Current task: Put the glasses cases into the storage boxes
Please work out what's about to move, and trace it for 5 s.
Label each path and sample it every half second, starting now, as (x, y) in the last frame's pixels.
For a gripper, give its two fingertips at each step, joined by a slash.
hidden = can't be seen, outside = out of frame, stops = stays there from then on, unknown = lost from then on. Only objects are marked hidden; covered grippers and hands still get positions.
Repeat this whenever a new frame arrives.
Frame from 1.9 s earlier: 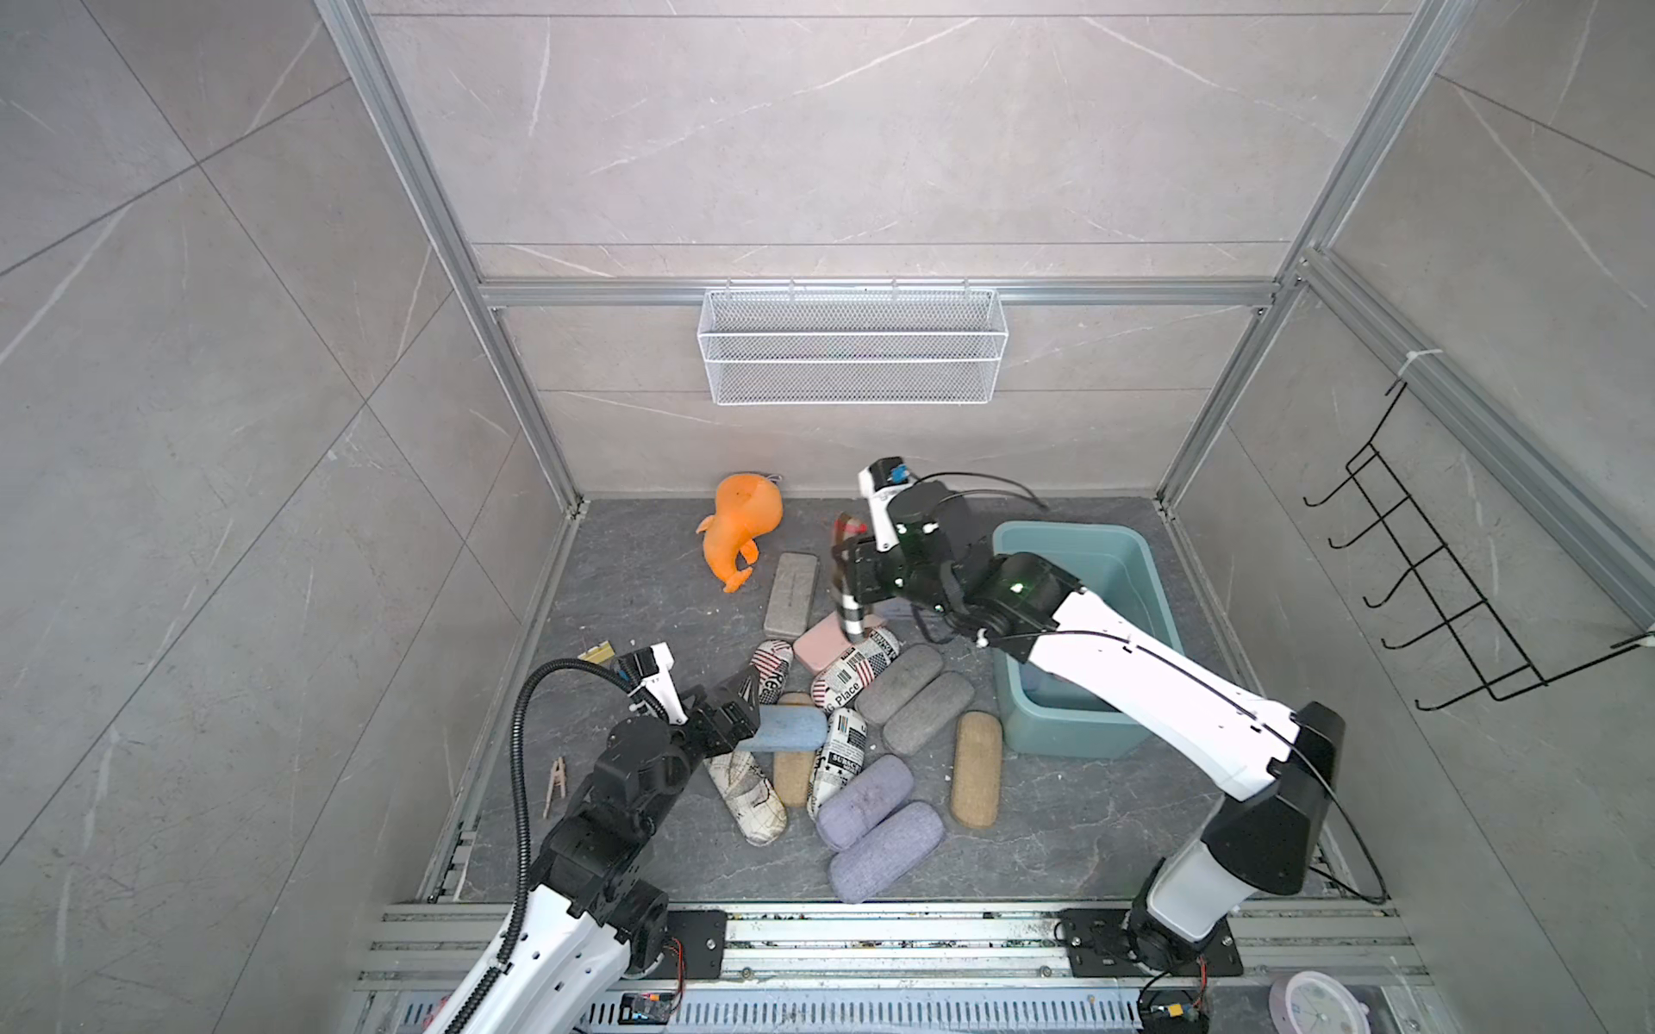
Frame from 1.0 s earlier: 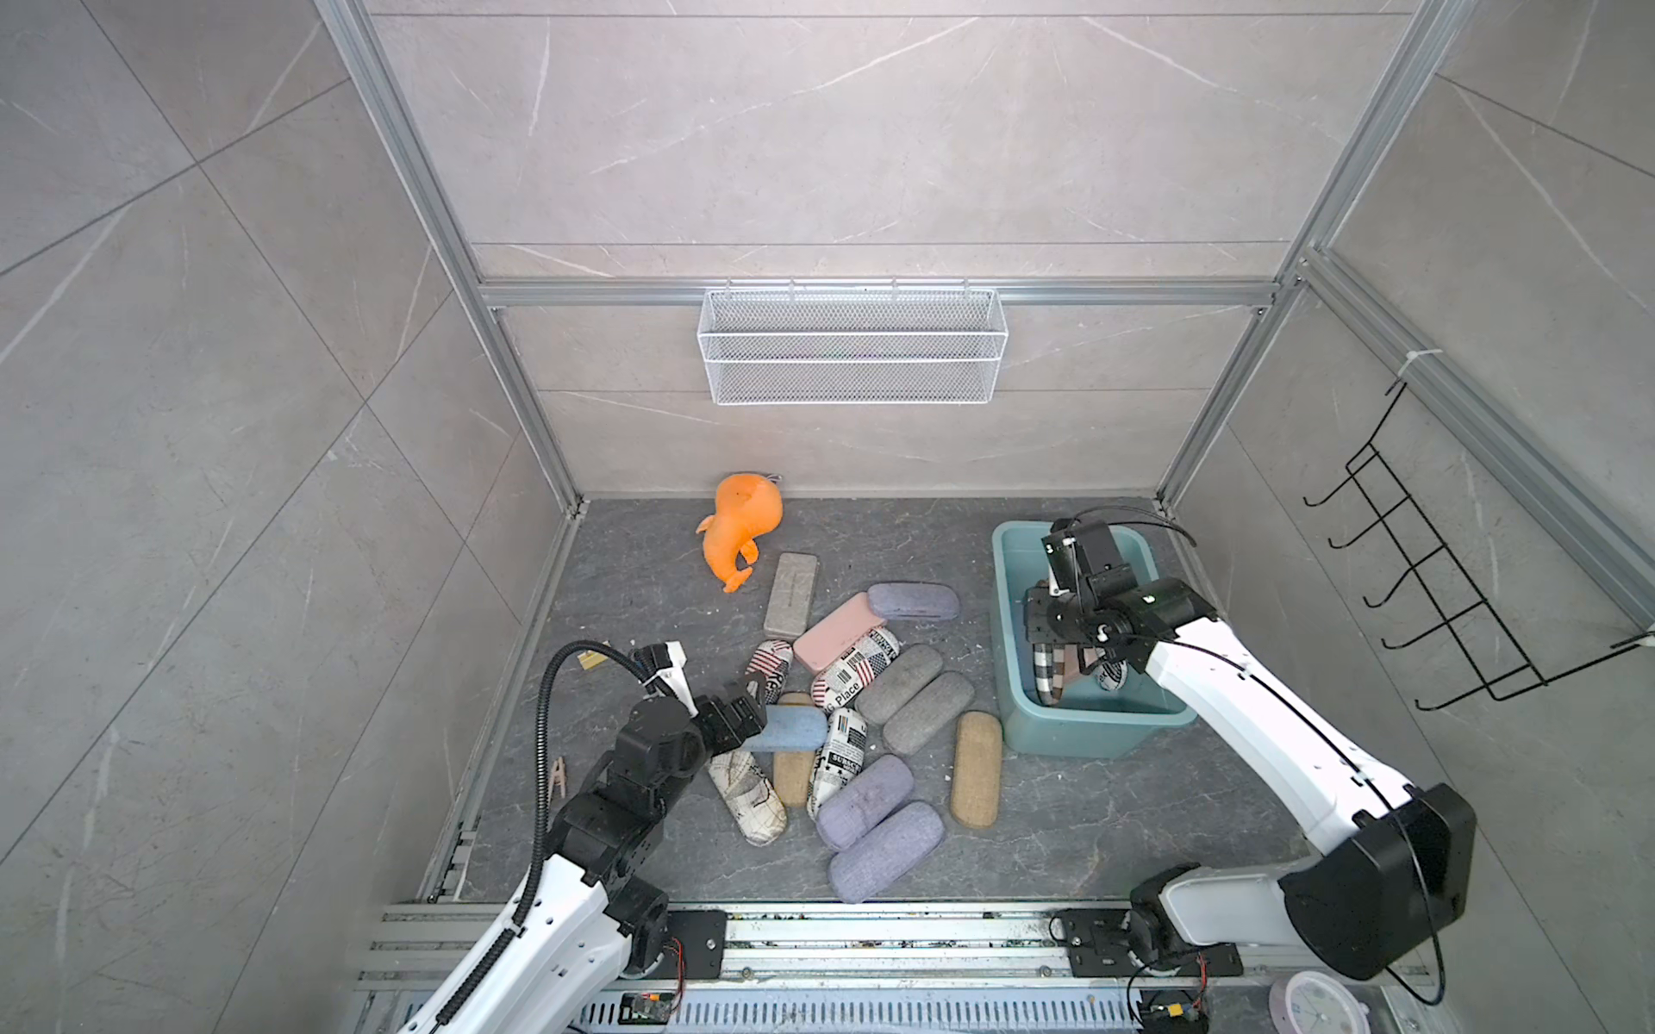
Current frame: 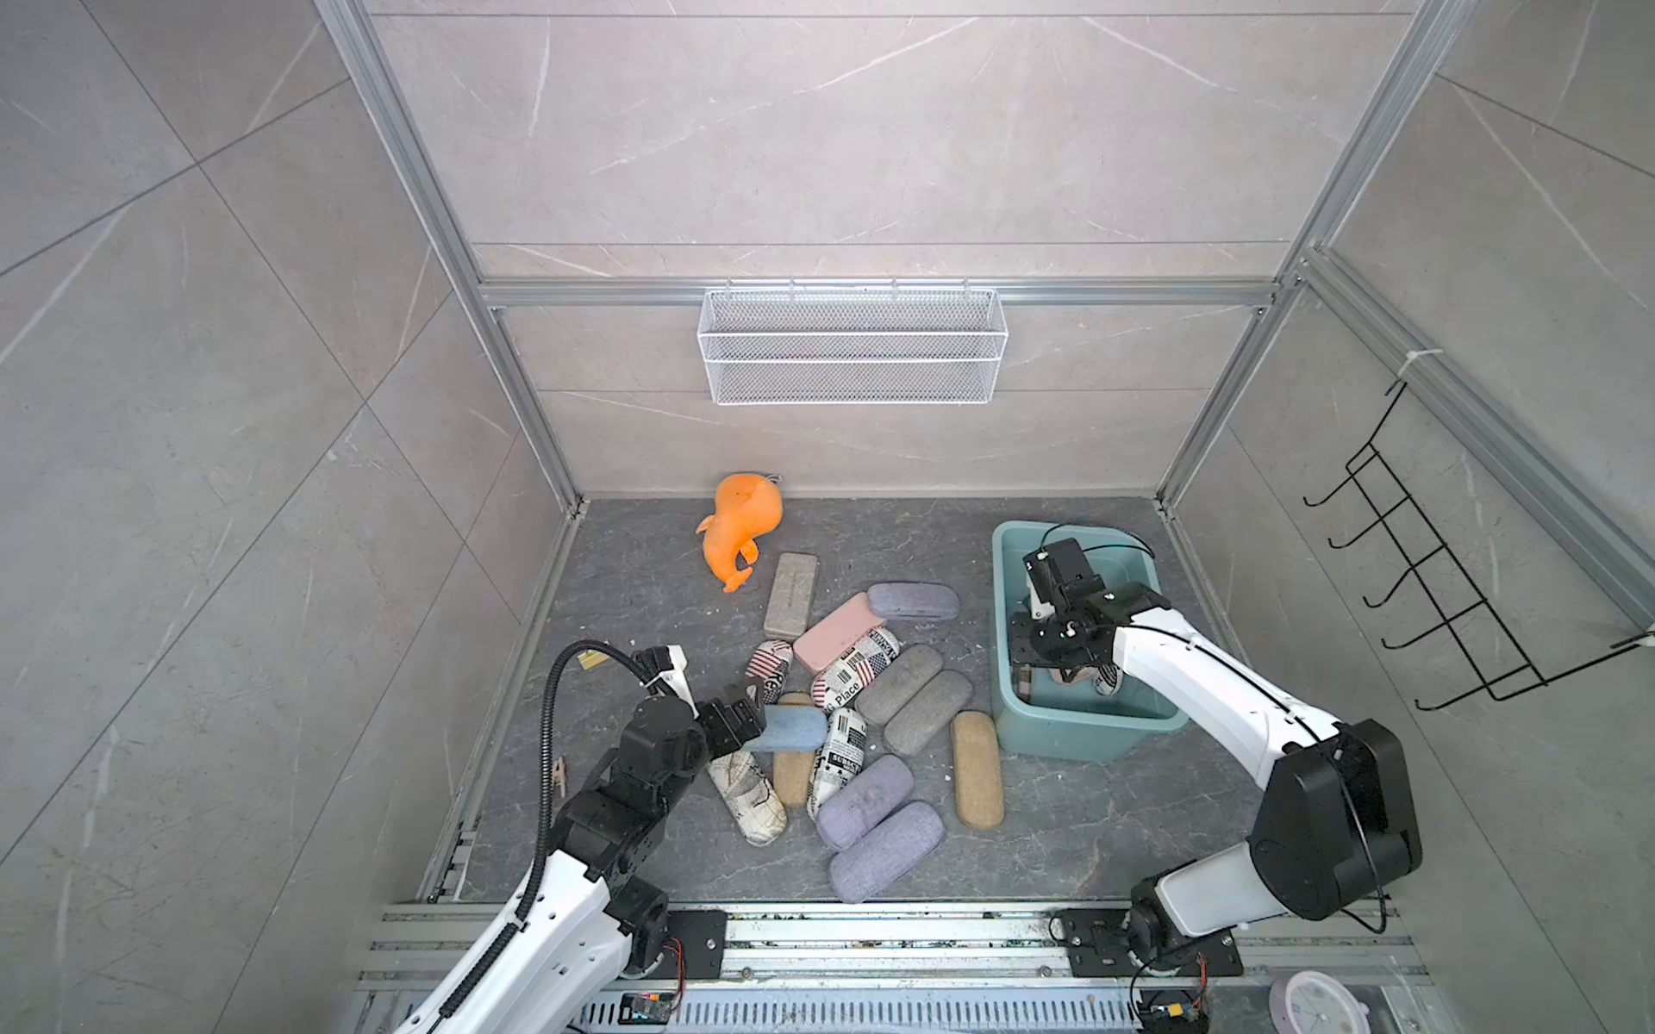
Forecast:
grey rectangular glasses case: (791, 595) (791, 595) (791, 595) (789, 600) (789, 600) (794, 569) (802, 590) (811, 611) (818, 628) stops
robot's left gripper: (707, 705)/(760, 682) (713, 667)/(774, 645) (751, 601)/(811, 598) (763, 610)/(815, 614) (769, 615)/(807, 619) (768, 598)/(810, 600) (785, 638)/(825, 641) (796, 680)/(832, 684) (814, 666)/(848, 669) stops
robot's right gripper: (1009, 648)/(1044, 650) (1014, 618)/(1060, 621) (1001, 630)/(1056, 632) (997, 631)/(1053, 633) (987, 633)/(1038, 634) (972, 616)/(1020, 615) (943, 618)/(991, 615) (917, 619)/(960, 617) (869, 628)/(911, 624) (821, 612)/(857, 607) (819, 616)/(841, 612)

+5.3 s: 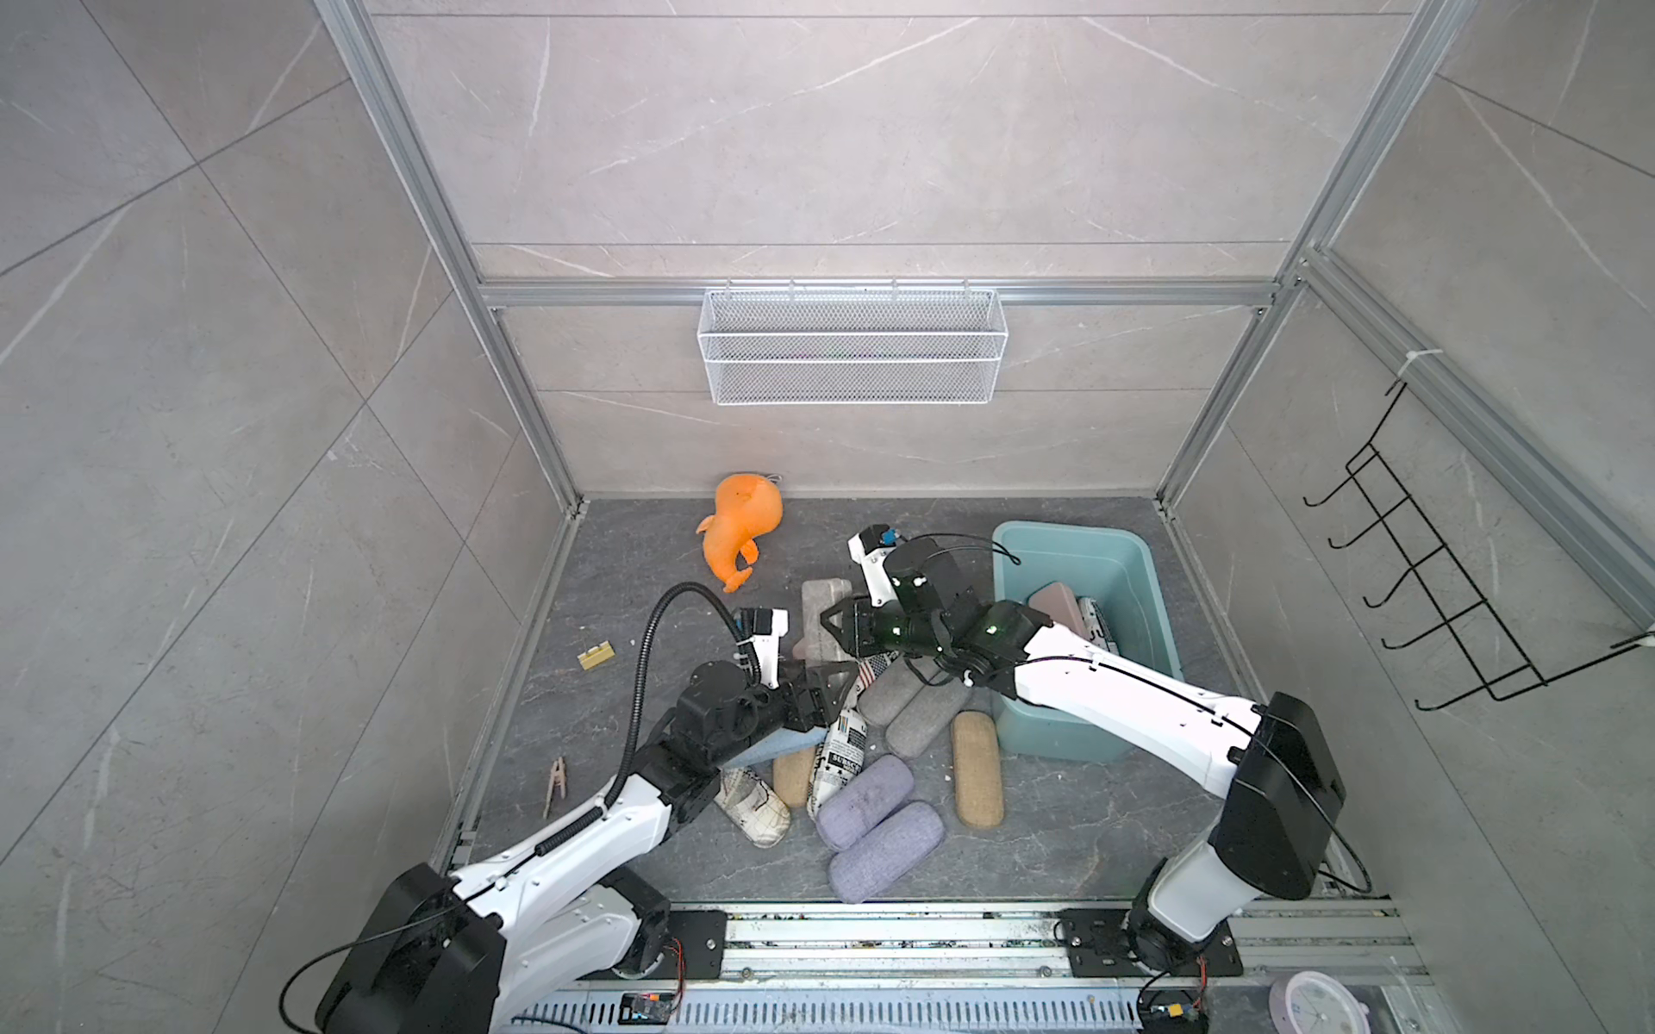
grey rectangular glasses case: (825, 628) (934, 586) (1033, 576) (1044, 594) (1026, 599) (1027, 601) (1040, 618) (1052, 615) stops
robot's left gripper: (816, 664)/(858, 670) (758, 675)/(810, 671) (735, 666)/(794, 654) (733, 667)/(796, 656) (729, 666)/(792, 654) (729, 670)/(793, 657) (732, 673)/(795, 660) (736, 682)/(800, 667) (765, 737)/(820, 740) (797, 738)/(841, 741) (800, 697)/(849, 698)
robot's right gripper: (822, 619)/(841, 615) (894, 564)/(915, 562) (1065, 545)/(1090, 548) (1024, 577)/(1045, 580) (1003, 575)/(1034, 580) (1015, 563)/(1041, 567) (1023, 622)/(1053, 627) (1031, 571)/(1079, 577) (1005, 569)/(1056, 574) (998, 564)/(1047, 570) (994, 563)/(1042, 568)

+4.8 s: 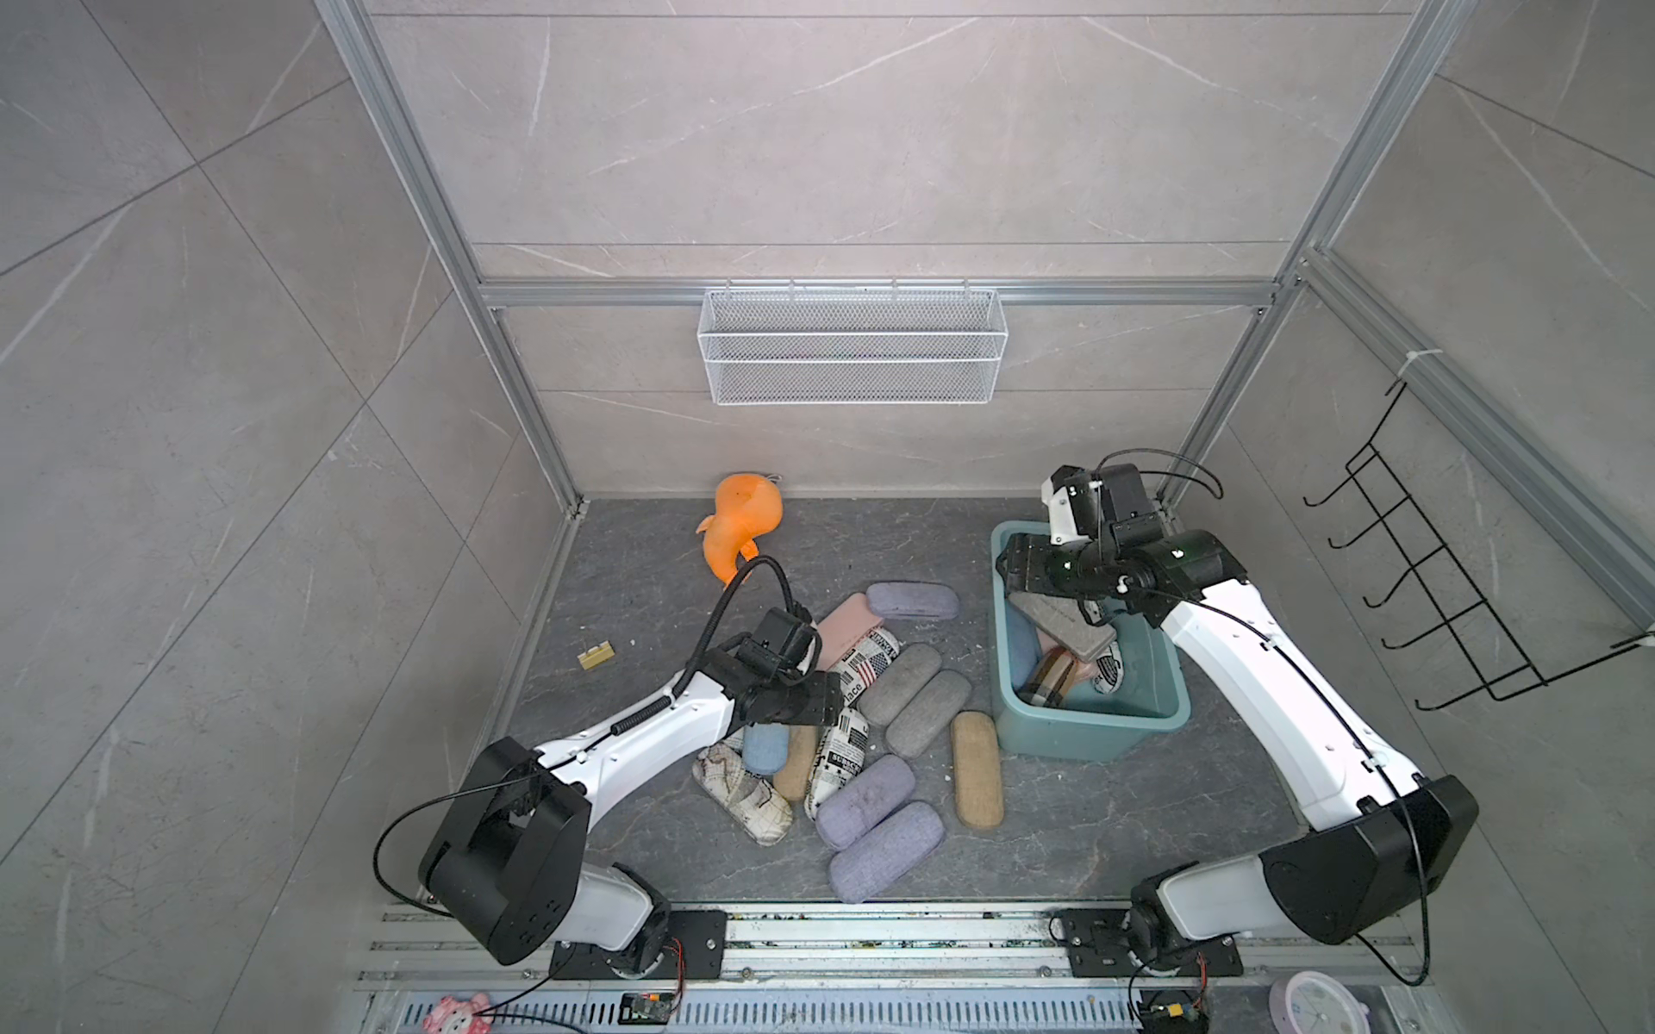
light blue glasses case: (768, 726) (768, 726) (768, 726) (768, 721) (771, 690) (789, 657) (804, 638) (843, 636) (866, 615) (869, 613) (907, 586)
robot's left gripper: (799, 704)/(844, 705) (752, 698)/(815, 690) (729, 747)/(789, 736) (743, 748)/(789, 742) (749, 729)/(791, 725) (776, 695)/(815, 693) (795, 676)/(832, 676) (836, 672)/(868, 674) (863, 651)/(892, 655) (863, 651)/(899, 656) (790, 657)/(842, 656)
robot's right gripper: (998, 564)/(1047, 570) (977, 559)/(1026, 563) (940, 566)/(991, 568) (935, 565)/(982, 566) (923, 565)/(967, 565) (909, 567)/(952, 569) (903, 579)/(943, 580) (886, 588)/(926, 589) (866, 590)/(901, 595) (860, 603)/(877, 605) (908, 525)/(927, 527)

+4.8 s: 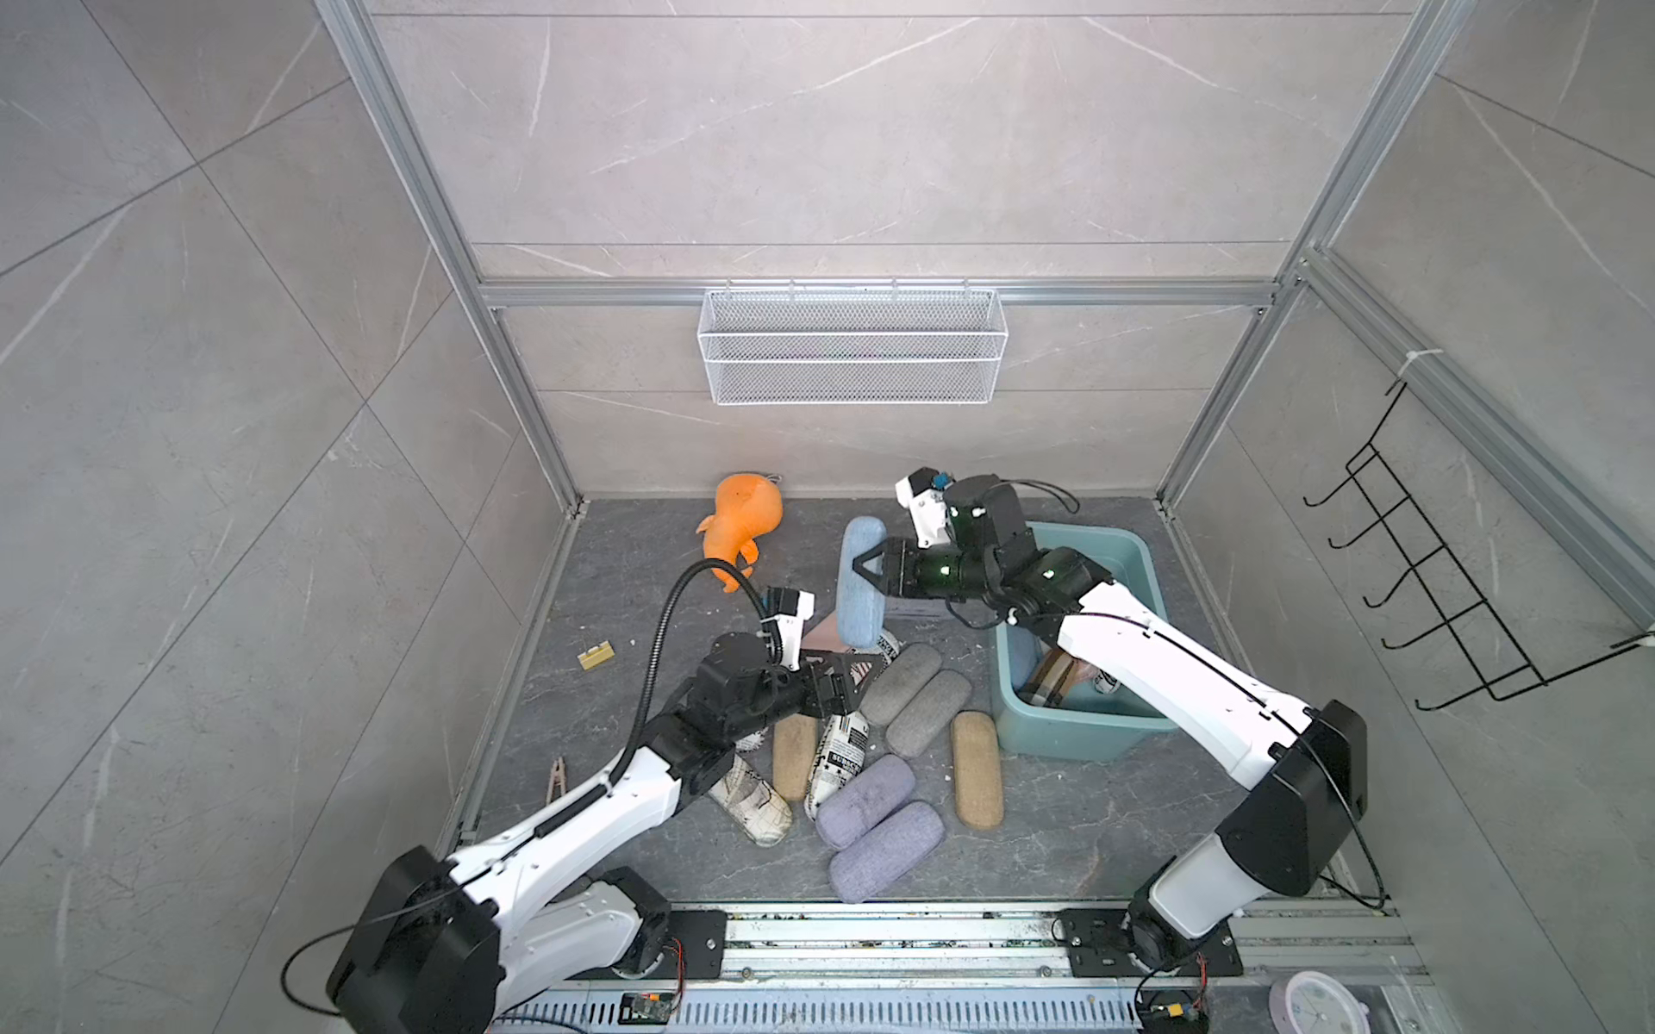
light blue glasses case: (861, 582) (974, 594) (1049, 603) (1021, 607) stops
flag and newsprint glasses case: hidden hidden (755, 698) (755, 698) (755, 698) (755, 698) (755, 698) (753, 698) (748, 686) (745, 674) (748, 660)
robot's left gripper: (834, 656)/(880, 662) (749, 682)/(808, 672) (753, 683)/(813, 671) (750, 689)/(808, 676) (741, 698)/(801, 684) (707, 705)/(763, 686) (722, 711)/(772, 698) stops
robot's right gripper: (856, 565)/(874, 567) (1044, 545)/(1068, 549) (1029, 586)/(1050, 590) (1004, 585)/(1036, 592) (1012, 576)/(1046, 582) (977, 587)/(1013, 589) (969, 589)/(1006, 590) (962, 583)/(998, 586) (957, 566)/(994, 568) (947, 556)/(983, 557) (937, 561)/(971, 562)

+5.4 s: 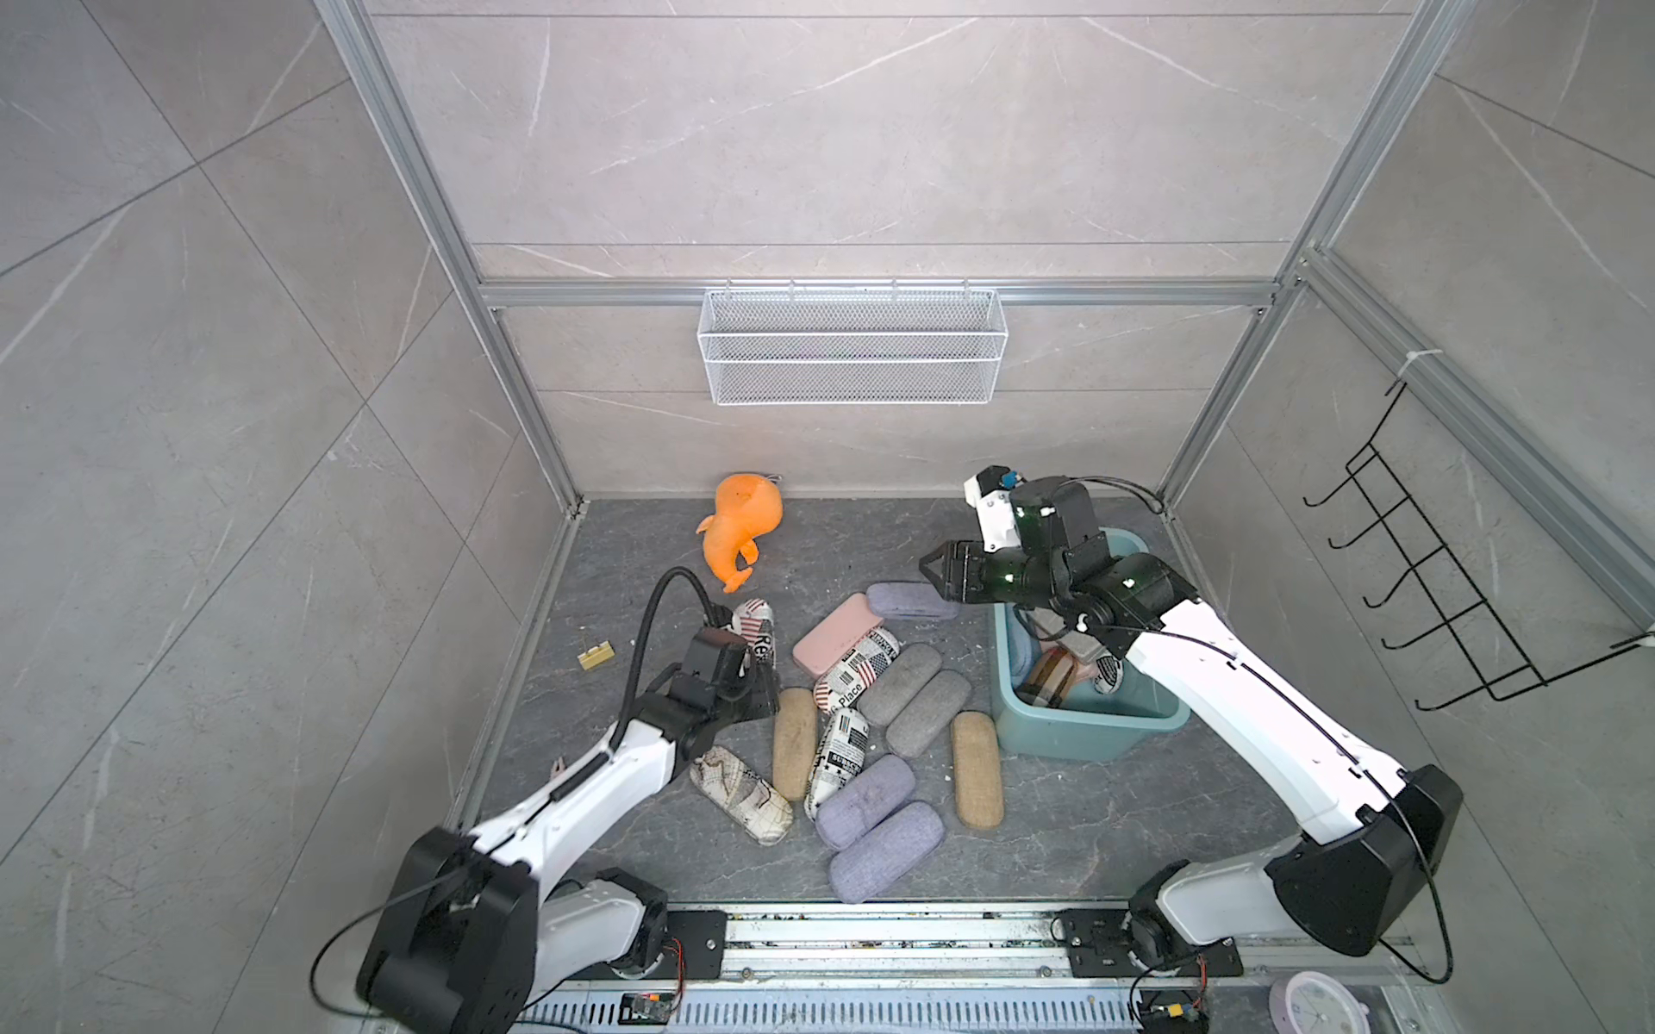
flag and newsprint glasses case: (750, 649) (791, 620) (788, 617) (799, 602) (960, 576) (1046, 579) (1040, 596) (1034, 614) stops
robot's left gripper: (739, 687)/(777, 680) (783, 661)/(815, 664) (780, 659)/(812, 665) (722, 674)/(774, 666) (667, 737)/(717, 699) (679, 724)/(738, 689) (679, 730)/(738, 695) (679, 759)/(738, 719) (690, 782)/(738, 734) (702, 806)/(752, 755) (724, 820)/(779, 771)
robot's right gripper: (921, 565)/(954, 565) (816, 613)/(857, 602) (772, 606)/(797, 600) (774, 581)/(797, 575) (974, 530)/(1001, 530) (1036, 575)/(1064, 573) (1013, 589)/(1053, 583) (1005, 562)/(1047, 560) (985, 555)/(1027, 554) (970, 554)/(1014, 554) (967, 567)/(1014, 566)

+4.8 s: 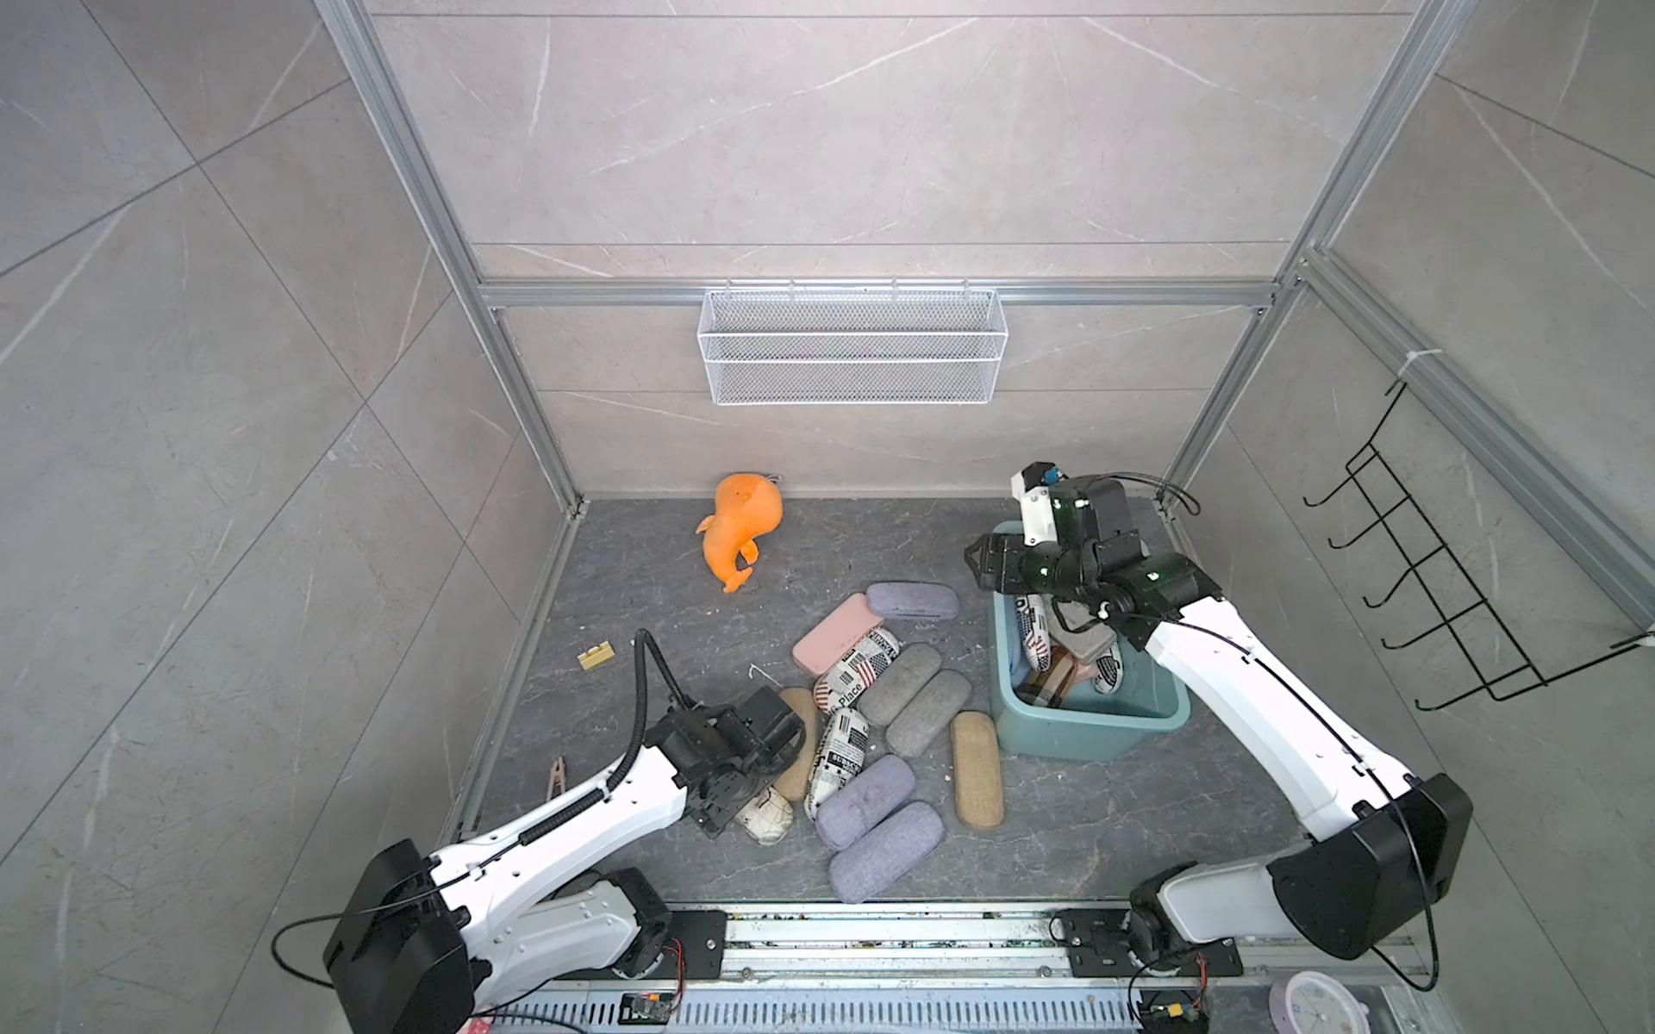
beige map-print glasses case: (742, 794) (742, 794) (742, 794) (742, 789) (740, 778) (778, 707) (817, 650) (828, 632) (825, 618) (883, 572) (1053, 563)
robot's left gripper: (720, 804)/(773, 753) (732, 834)/(788, 785) (732, 840)/(781, 794) (734, 827)/(770, 793) (724, 818)/(764, 792) (755, 758)/(798, 749) (814, 667)/(851, 666) (827, 667)/(861, 668) (797, 666)/(851, 669) (722, 698)/(784, 687) (716, 703)/(776, 683)
robot's right gripper: (967, 554)/(1012, 554) (967, 573)/(1015, 572) (968, 576)/(1015, 575) (969, 579)/(1013, 579) (964, 580)/(1006, 579) (932, 582)/(970, 581) (850, 608)/(884, 607) (826, 608)/(844, 608) (823, 599)/(840, 598) (859, 537)/(879, 536) (1061, 517)/(1087, 519)

